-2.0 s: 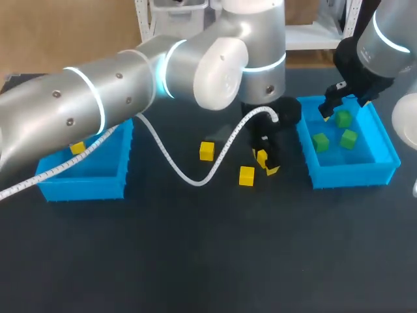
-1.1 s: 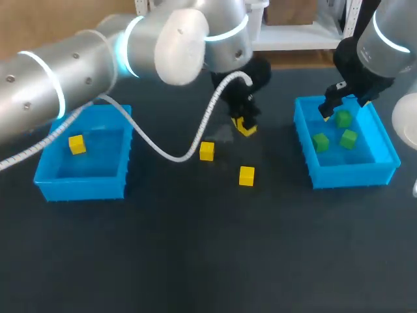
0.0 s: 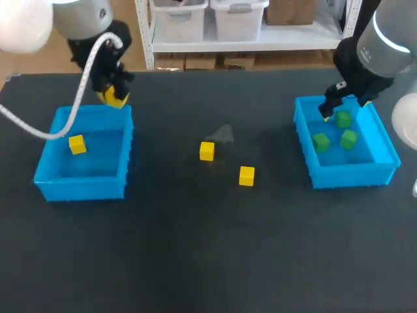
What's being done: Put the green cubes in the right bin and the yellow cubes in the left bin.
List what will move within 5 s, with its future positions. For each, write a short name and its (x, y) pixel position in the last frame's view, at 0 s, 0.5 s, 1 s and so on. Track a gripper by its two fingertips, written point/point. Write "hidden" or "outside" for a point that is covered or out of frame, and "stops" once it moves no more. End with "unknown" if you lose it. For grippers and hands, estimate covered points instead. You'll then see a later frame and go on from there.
yellow cube: (114, 96) (91, 127) (85, 156) stops
robot's left gripper: (107, 101)/(118, 105) (83, 131)/(96, 134) (84, 116)/(116, 127) (120, 87)/(147, 104) (161, 79)/(180, 100) (202, 92)/(211, 118) (226, 116)/(227, 143) (231, 134)/(230, 160) (237, 148)/(238, 175) (242, 161)/(241, 188) (242, 167)/(242, 194)

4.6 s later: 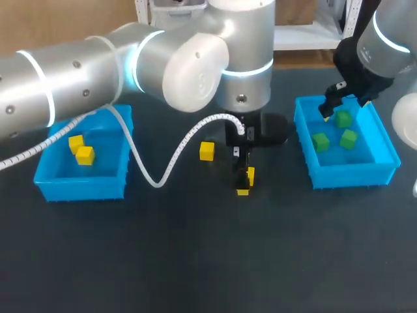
yellow cube: (246, 176) (246, 175) (246, 174) (238, 155) (197, 123) (146, 116) (113, 132) (101, 142) (102, 148) stops
robot's left gripper: (243, 164)/(242, 191) (242, 167)/(241, 194) (245, 170)/(245, 185) (240, 155)/(243, 164) (196, 118)/(203, 125) (137, 114)/(146, 118) (93, 128)/(104, 130) (82, 122)/(111, 131) (117, 101)/(143, 119) (163, 94)/(177, 121) (193, 110)/(194, 140)

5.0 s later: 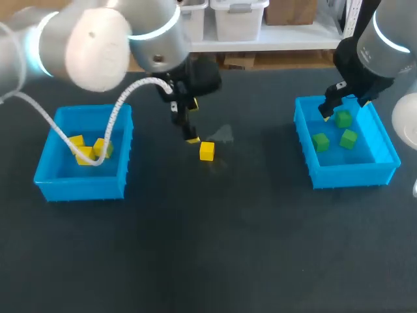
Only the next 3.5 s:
yellow cube: (207, 151) (207, 151) (207, 151) (207, 151) (206, 148) (204, 141) (202, 134) (161, 109)
robot's left gripper: (193, 110)/(194, 140) (205, 120)/(203, 149) (206, 132)/(201, 161) (208, 138)/(203, 166) (211, 138)/(205, 166) (209, 147)/(205, 164) (202, 129)/(203, 138) (162, 102)/(168, 111)

